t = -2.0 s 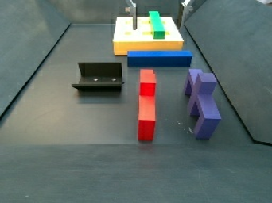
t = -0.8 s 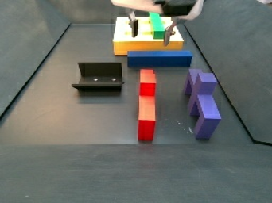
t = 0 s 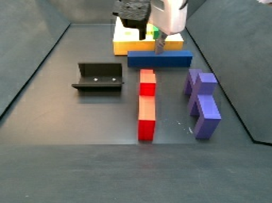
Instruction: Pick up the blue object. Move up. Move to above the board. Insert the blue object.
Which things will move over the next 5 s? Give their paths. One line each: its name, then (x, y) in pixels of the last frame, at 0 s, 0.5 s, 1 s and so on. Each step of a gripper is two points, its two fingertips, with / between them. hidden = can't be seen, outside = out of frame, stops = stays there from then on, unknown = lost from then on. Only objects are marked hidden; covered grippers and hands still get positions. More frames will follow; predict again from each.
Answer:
blue rectangular bar: (160, 59) (160, 59) (160, 59) (160, 59) (160, 59) (160, 60) (161, 62) (161, 62) (162, 62) (162, 57) (166, 30)
gripper: (142, 39)/(157, 52) (149, 34)/(157, 47) (156, 42)/(160, 55) (159, 48)/(163, 61) (159, 50)/(162, 63) (159, 51)/(163, 65) (160, 55)/(162, 61) (161, 54)/(163, 60) (162, 55)/(164, 61) (161, 53)/(163, 59) (163, 32)/(166, 37)

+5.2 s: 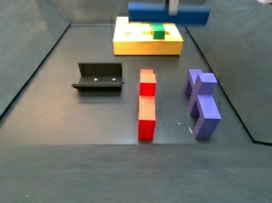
blue rectangular bar: (169, 14) hidden hidden hidden hidden hidden hidden (146, 0) (144, 5) (142, 13) (140, 20)
gripper: (167, 12)/(170, 16) outside outside outside outside outside outside outside outside (134, 8)/(145, 8) (134, 13)/(144, 14)

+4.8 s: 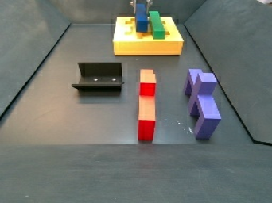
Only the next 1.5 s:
blue rectangular bar: (142, 18) (137, 22) stops
gripper: (135, 12)/(145, 12) (131, 16)/(140, 16) (130, 17)/(140, 18) (131, 18)/(141, 19)

